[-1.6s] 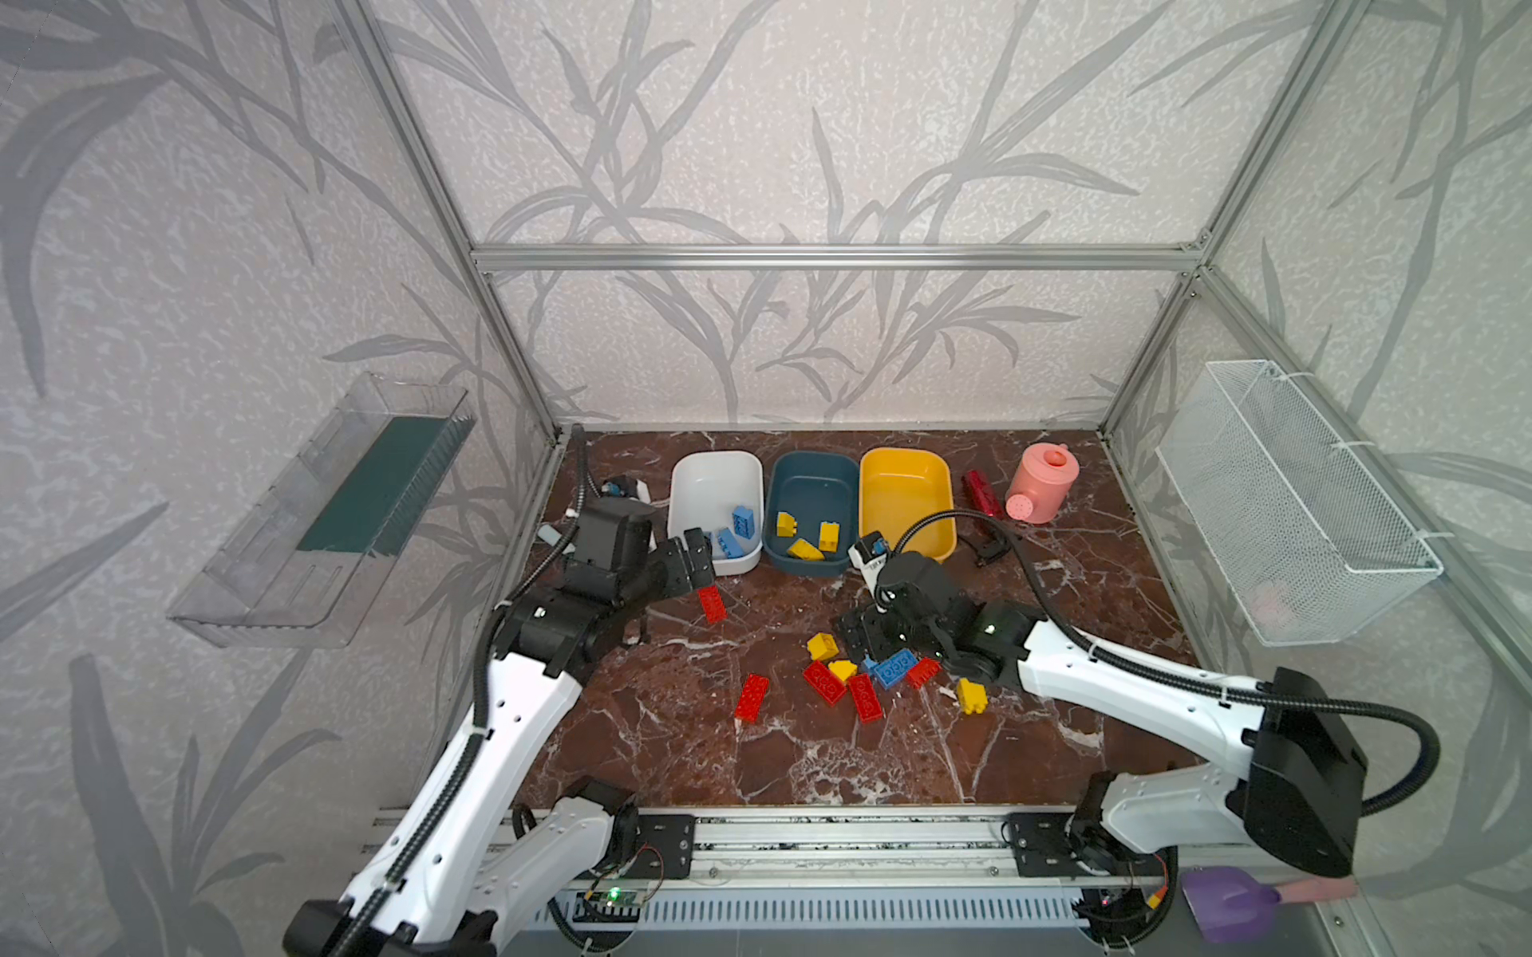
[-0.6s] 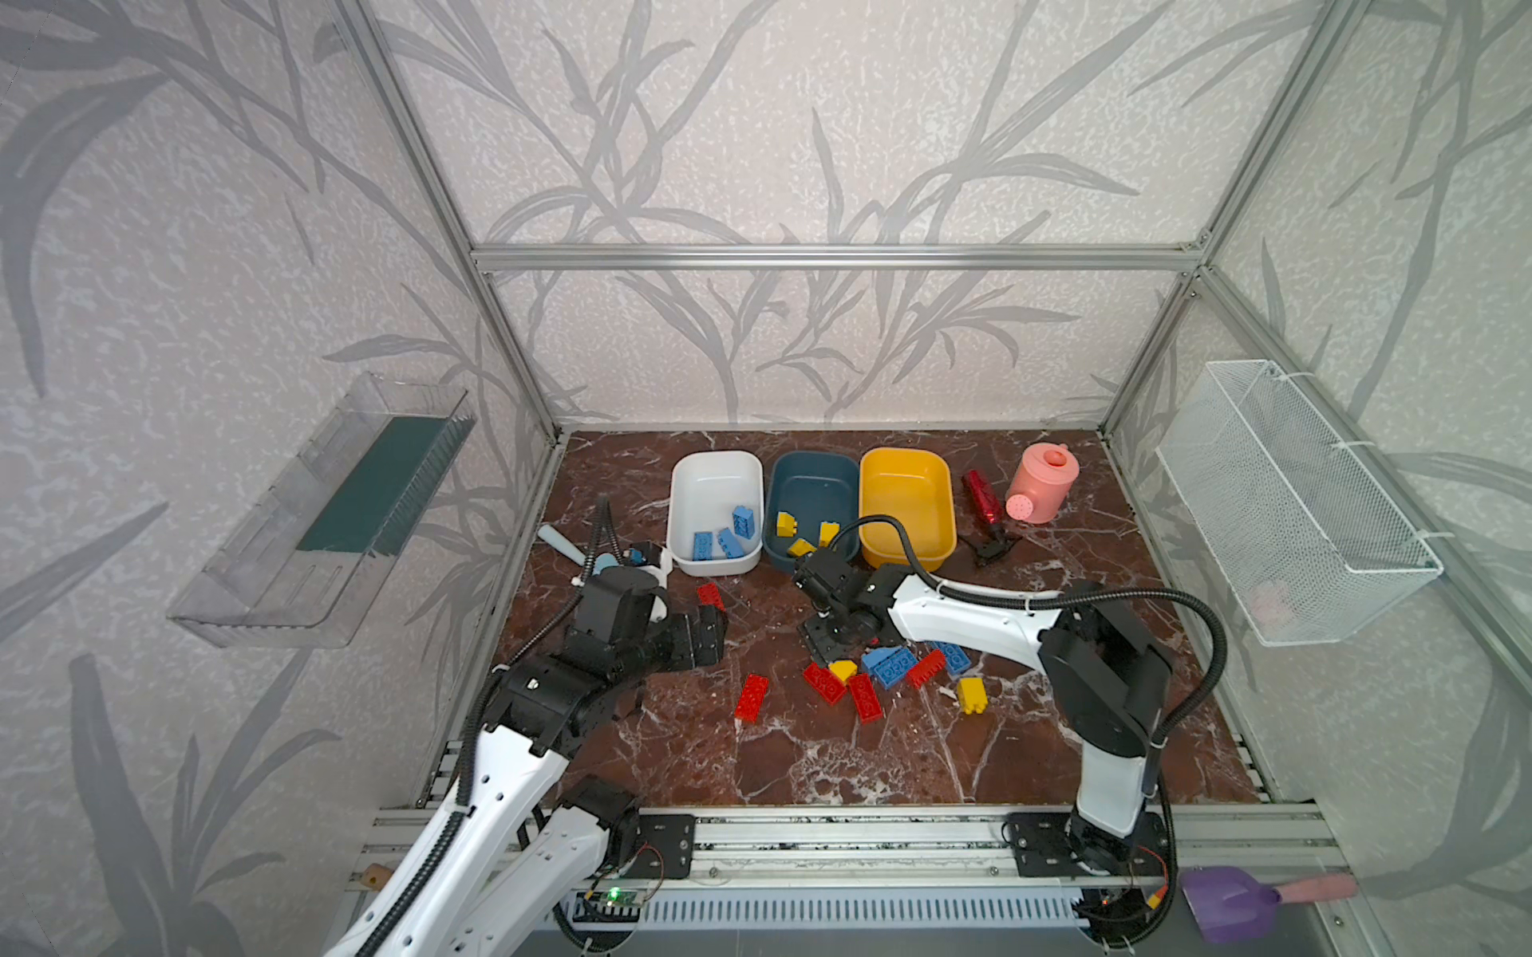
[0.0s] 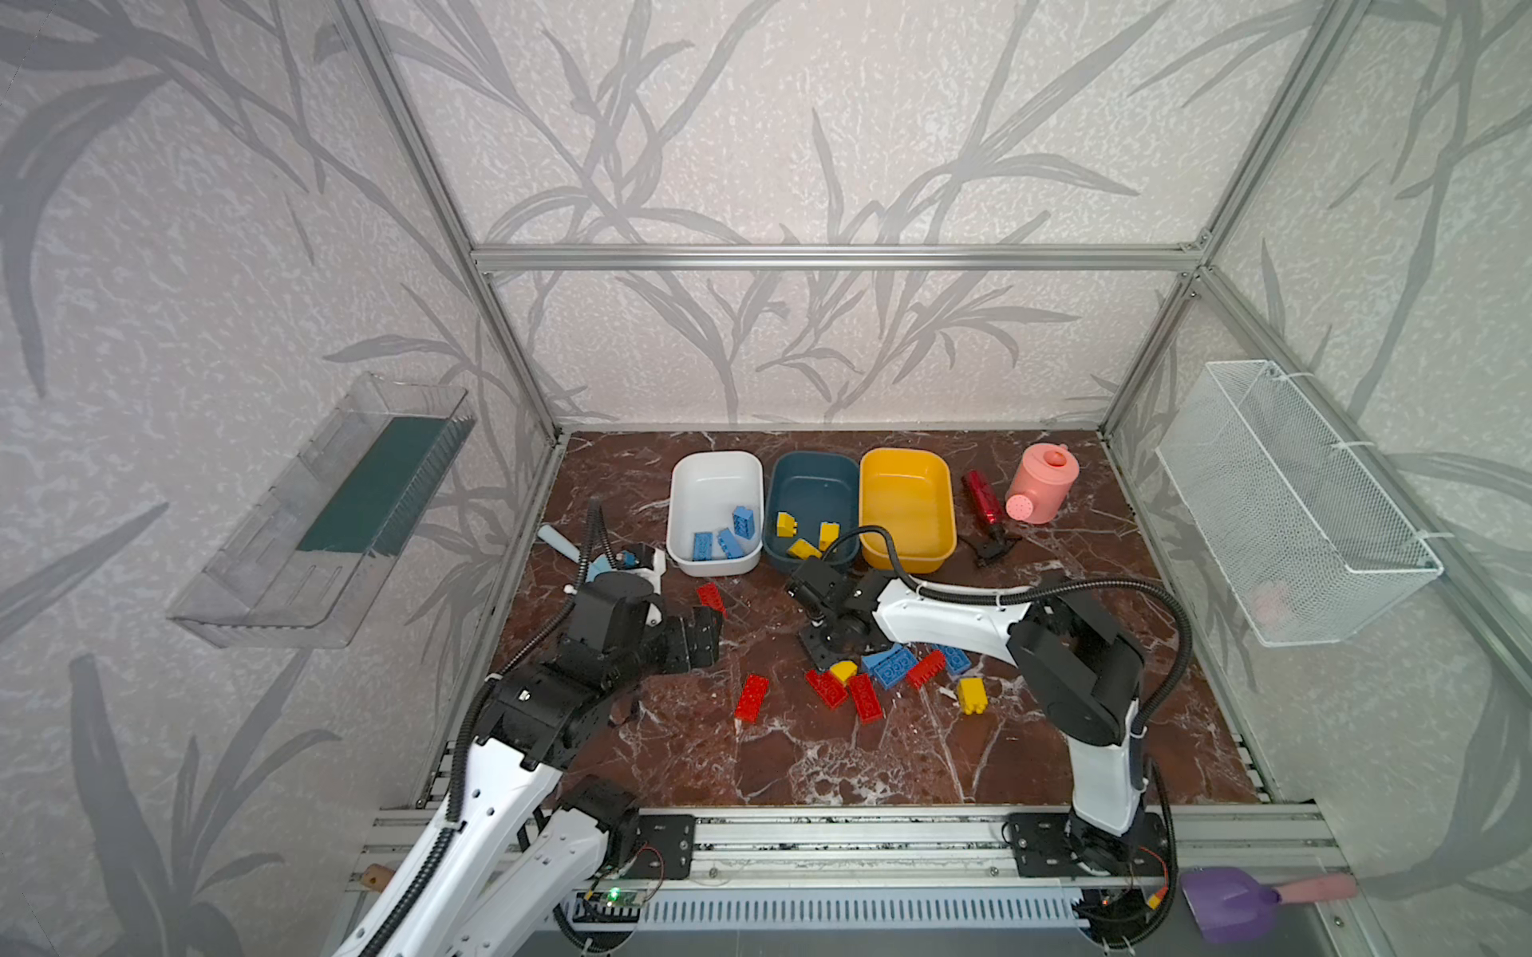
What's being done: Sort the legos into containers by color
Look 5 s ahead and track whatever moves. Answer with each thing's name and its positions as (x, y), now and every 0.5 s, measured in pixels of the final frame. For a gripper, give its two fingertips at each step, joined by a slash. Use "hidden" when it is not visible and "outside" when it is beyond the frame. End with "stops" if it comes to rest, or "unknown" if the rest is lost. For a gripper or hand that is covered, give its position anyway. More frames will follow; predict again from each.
left gripper: (718, 663)/(718, 612) (716, 663)/(716, 611) (714, 663)/(714, 610) (715, 663)/(715, 610) (717, 663)/(717, 610) (732, 660)/(735, 610) (753, 660)/(762, 610) (783, 664)/(798, 616) (822, 675)/(843, 633) (845, 687)/(866, 648) (843, 684)/(862, 658)
right gripper: (809, 641)/(826, 665) (801, 616)/(817, 640) (794, 591)/(808, 615) (792, 557)/(807, 580) (792, 520)/(807, 542) (810, 510)/(822, 537) (842, 519)/(850, 556) (886, 553)/(892, 598) (935, 615)/(946, 663) stops

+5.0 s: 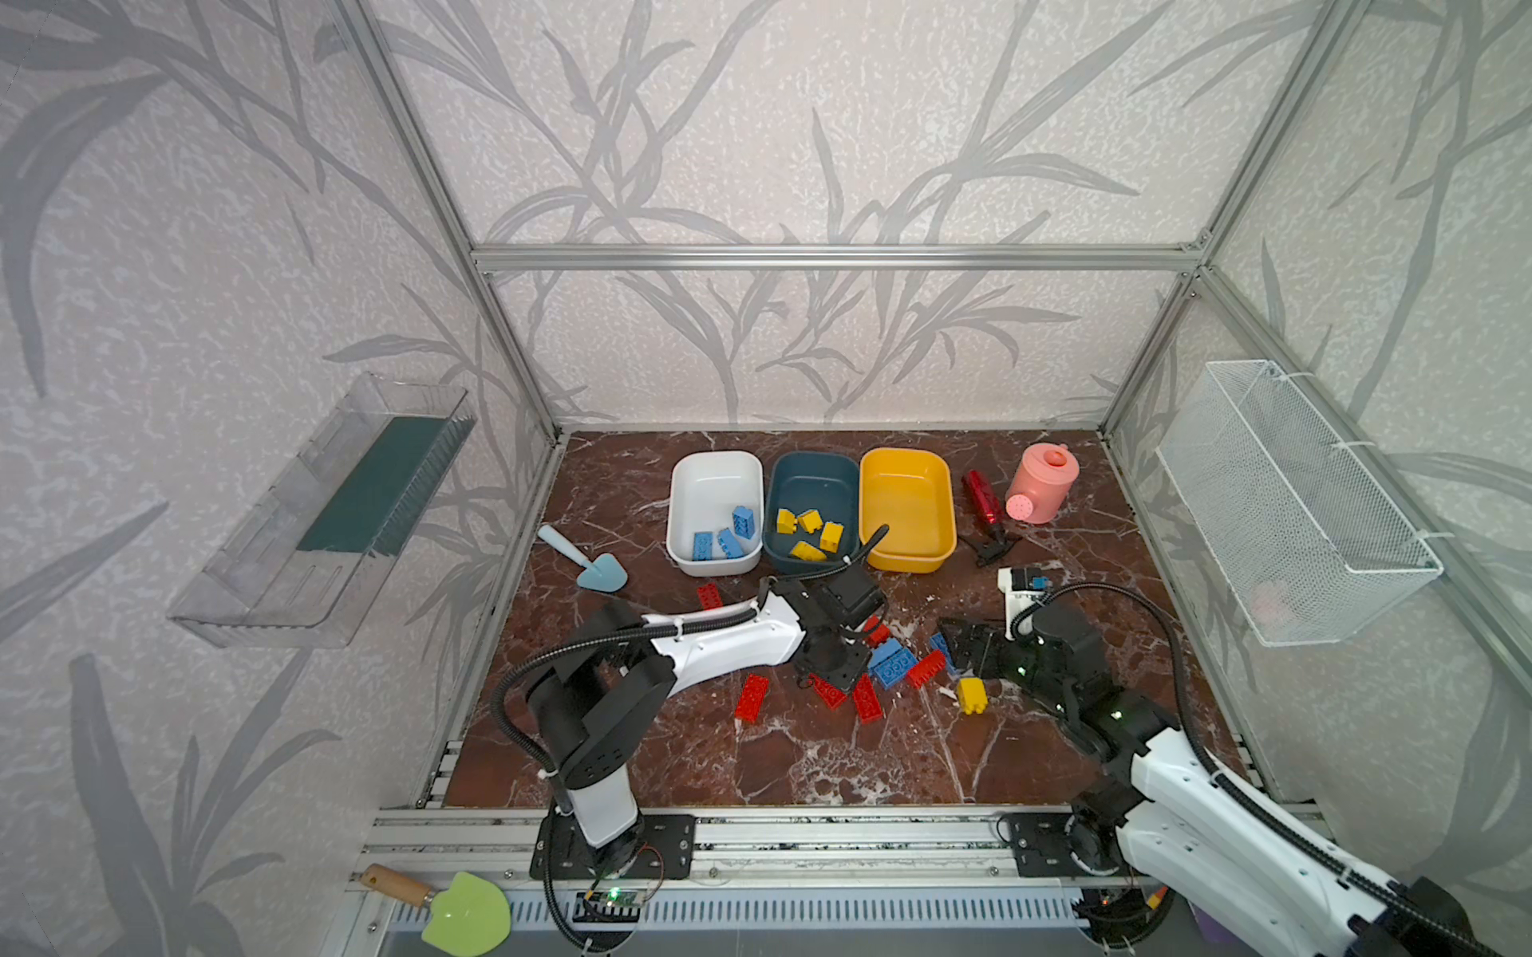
long red brick: (864, 696) (869, 692) (866, 678) (853, 649) stops
left gripper: (843, 684)/(862, 658) (844, 683)/(860, 659) (841, 672)/(856, 651) (831, 648)/(849, 627) (823, 633)/(842, 611) (817, 644)/(836, 622) (808, 640)/(828, 620) (804, 628)/(826, 611) (810, 612)/(831, 597) (816, 597)/(836, 582) (806, 554)/(826, 545)

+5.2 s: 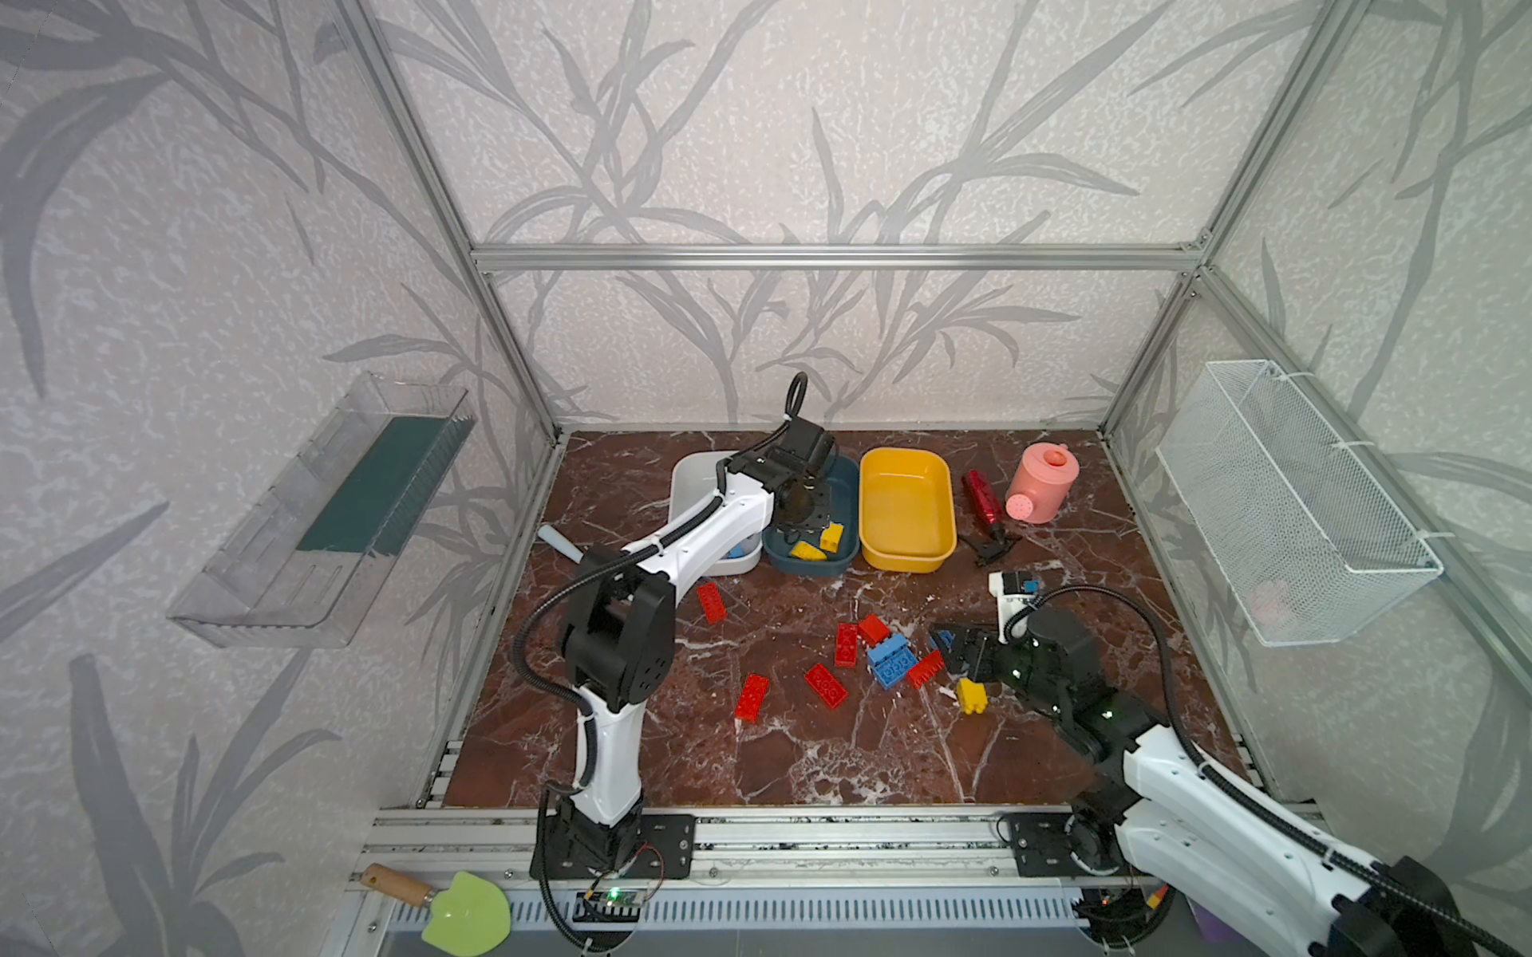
left gripper: (797, 529)/(819, 524) (800, 519)/(826, 517) (798, 520)/(821, 504) (778, 553)/(779, 508) (729, 618)/(728, 565) (704, 663)/(704, 608) (707, 663)/(707, 608) (710, 663)/(710, 608) (708, 663)/(706, 606) (692, 663)/(687, 605) (687, 663)/(682, 605)
right gripper: (931, 627)/(948, 675) (931, 627)/(948, 675) (925, 627)/(941, 675) (899, 619)/(914, 666) (871, 615)/(889, 657) (859, 632)/(878, 668) (862, 639)/(881, 669) (864, 647)/(883, 670) (855, 624)/(871, 648) (823, 572)/(838, 598) (750, 524)/(764, 550)

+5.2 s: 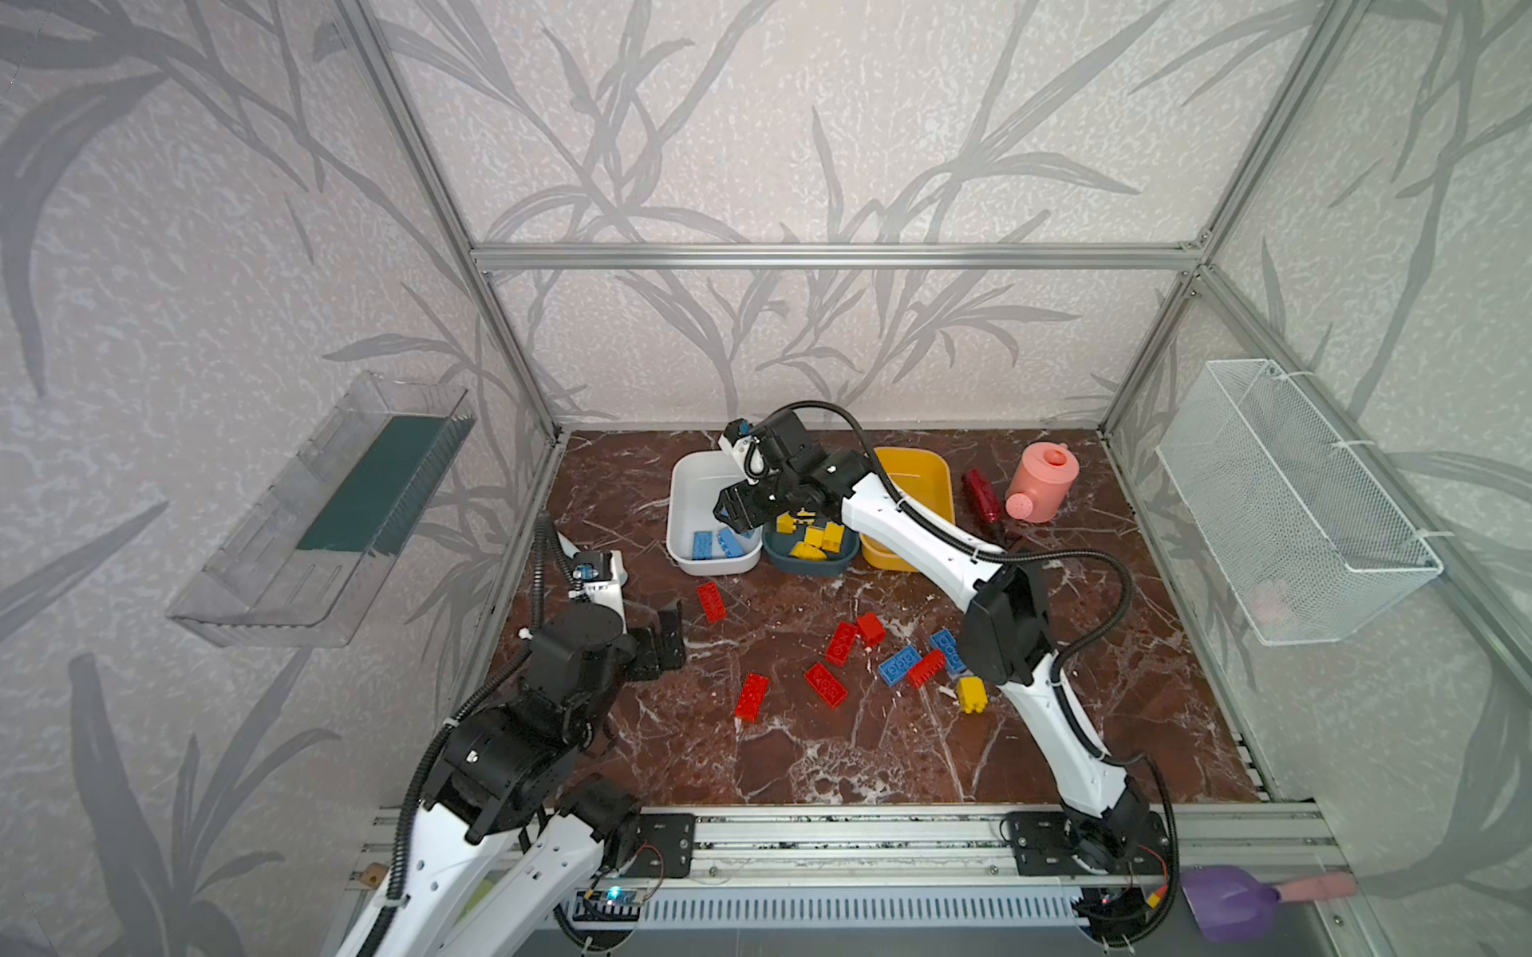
left gripper: (685, 663)/(680, 605) (688, 663)/(685, 605) (710, 666)/(710, 611) (764, 670)/(773, 618) (845, 681)/(865, 631) (885, 693)/(912, 648) (892, 695)/(915, 658) (893, 690)/(911, 660) (881, 664)/(899, 636) (843, 613)/(863, 588) (756, 565)/(778, 550)
right gripper: (720, 505)/(735, 531) (706, 504)/(724, 537) (734, 506)/(752, 545) (848, 536)/(864, 578) (949, 588)/(965, 631) (972, 605)/(988, 648) (974, 603)/(989, 646) (974, 603)/(989, 646) (970, 600)/(985, 643) (961, 596)/(976, 640) (951, 600)/(967, 647)

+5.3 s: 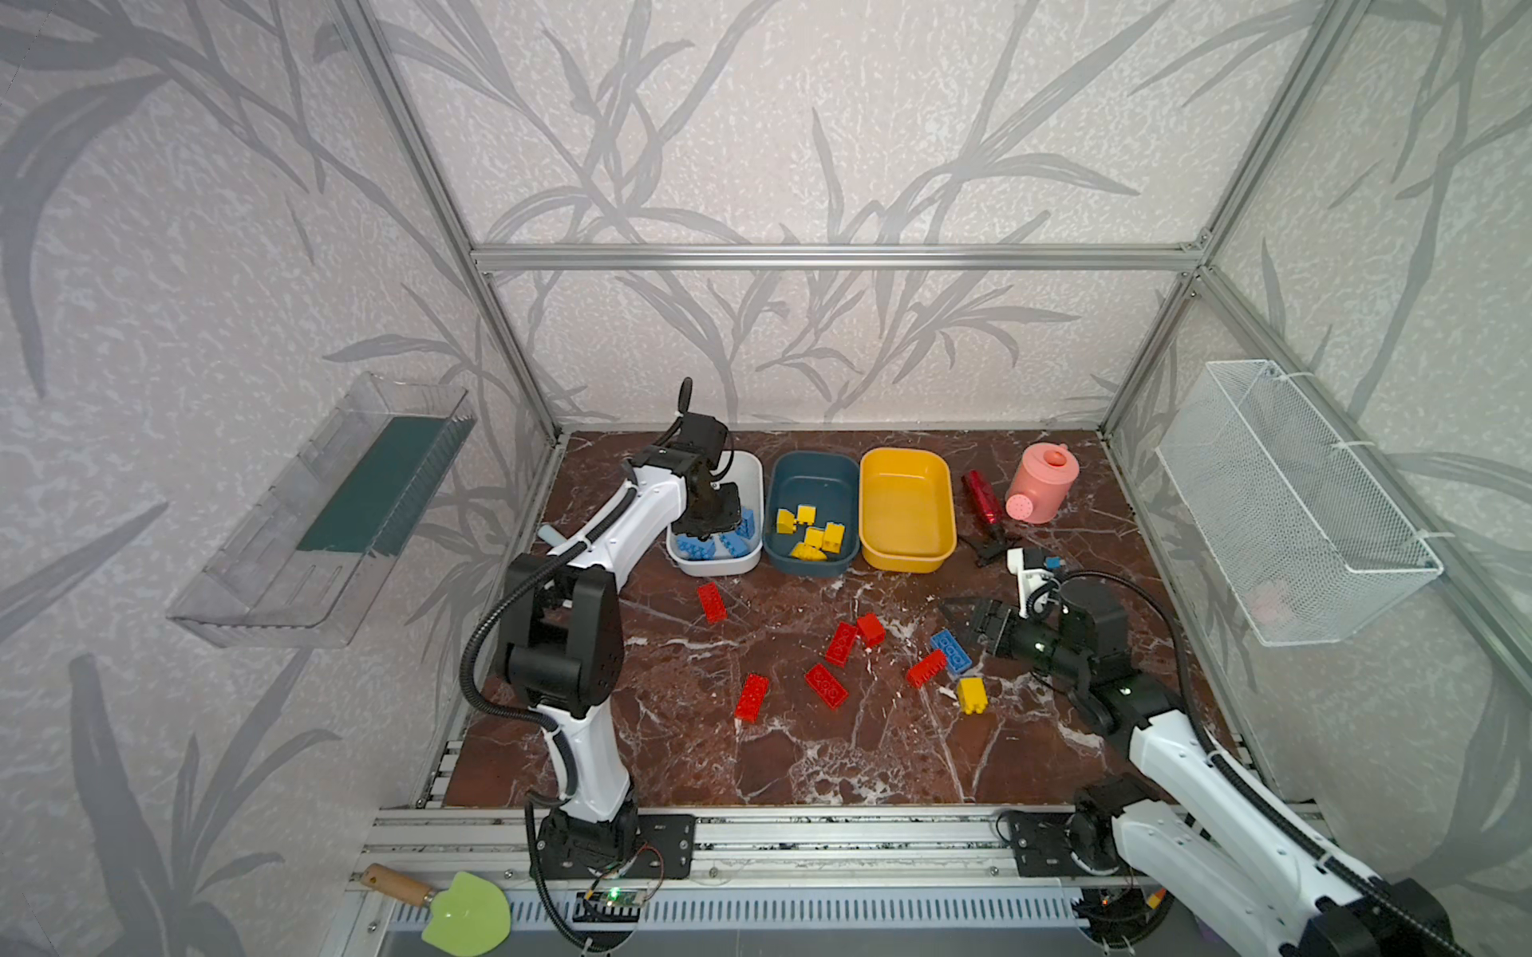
blue brick: (950, 651) (950, 651) (950, 651) (950, 651) (948, 646) (944, 633) (939, 620) (854, 562) (762, 525) (730, 526) (728, 541)
left gripper: (704, 536)/(728, 526) (699, 534)/(735, 522) (737, 536)/(735, 488) (725, 596)/(721, 545) (717, 632)/(713, 579) stops
right gripper: (946, 603)/(962, 651) (946, 605)/(962, 653) (950, 605)/(965, 651) (937, 613)/(956, 648) (928, 614)/(949, 641) (926, 606)/(946, 629) (924, 597)/(944, 617) (846, 540)/(863, 563) (749, 501)/(764, 525) (711, 500)/(725, 526) (706, 495)/(723, 534)

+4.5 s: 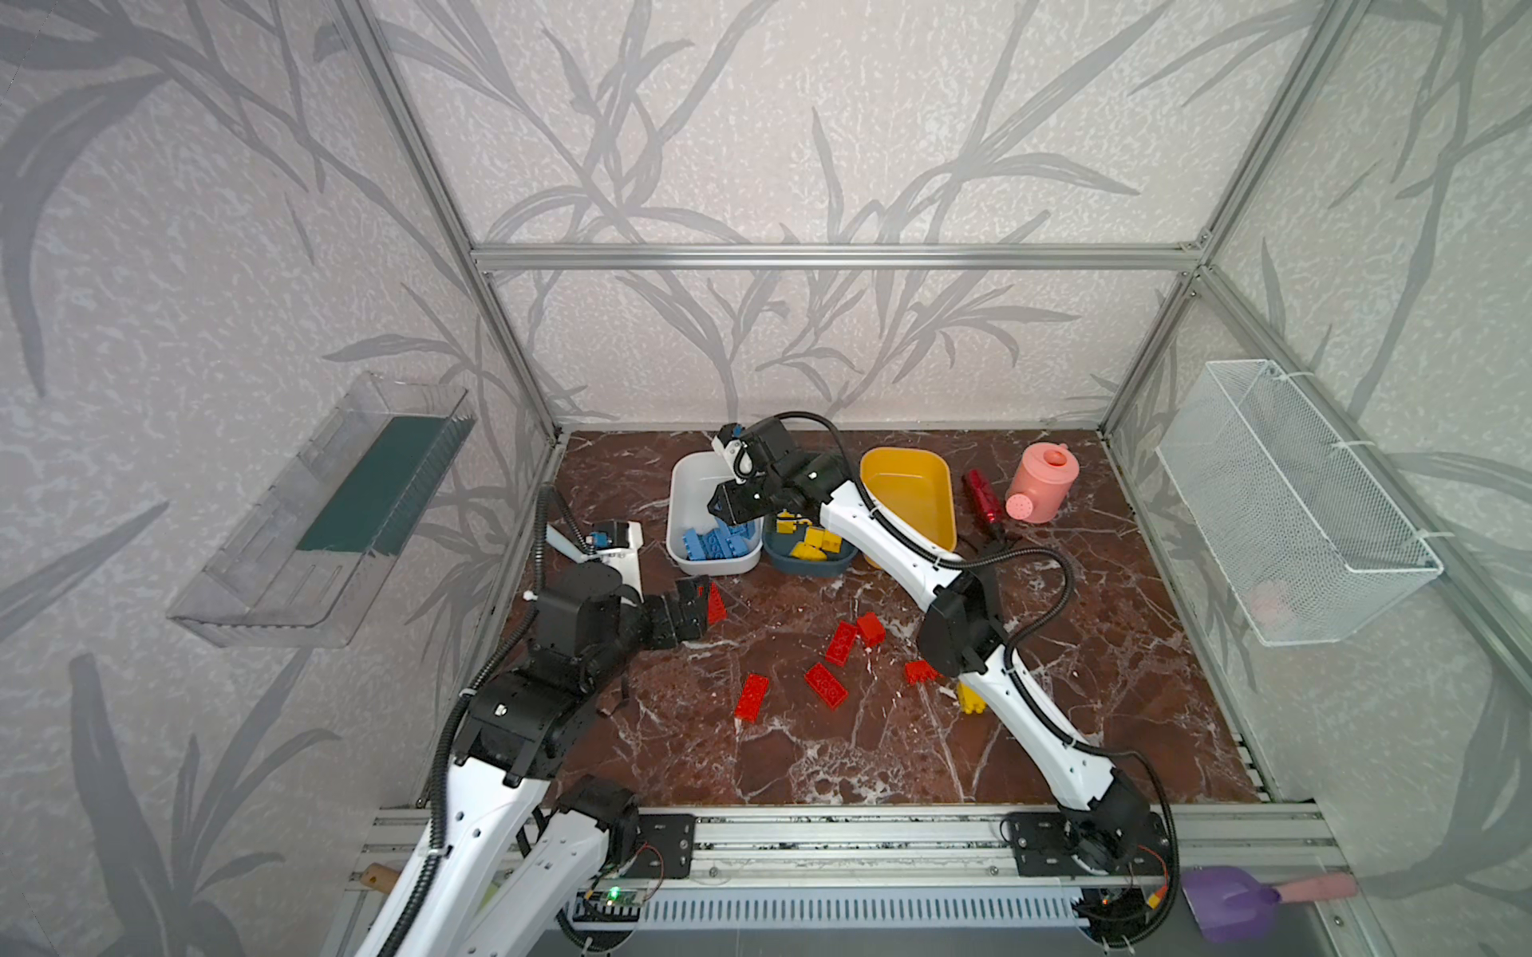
chunky yellow brick: (972, 694) (972, 694) (972, 694) (972, 694) (972, 694) hidden hidden hidden hidden hidden (821, 529)
left gripper: (706, 632)/(706, 577) (709, 632)/(709, 579) (716, 632)/(716, 579) (736, 651)/(740, 599) (757, 671)/(764, 618) (762, 676)/(770, 624) (763, 678)/(772, 627) (761, 682)/(773, 634) (748, 692)/(771, 659) (735, 702)/(769, 684) (728, 708)/(768, 699)
right gripper: (711, 500)/(725, 526) (706, 495)/(723, 534) (752, 495)/(771, 536) (844, 562)/(861, 604) (937, 628)/(951, 673) (954, 649)/(969, 688) (953, 659)/(968, 690) (942, 656)/(957, 679) (890, 598)/(905, 620) (838, 540)/(854, 560) (807, 505)/(823, 524)

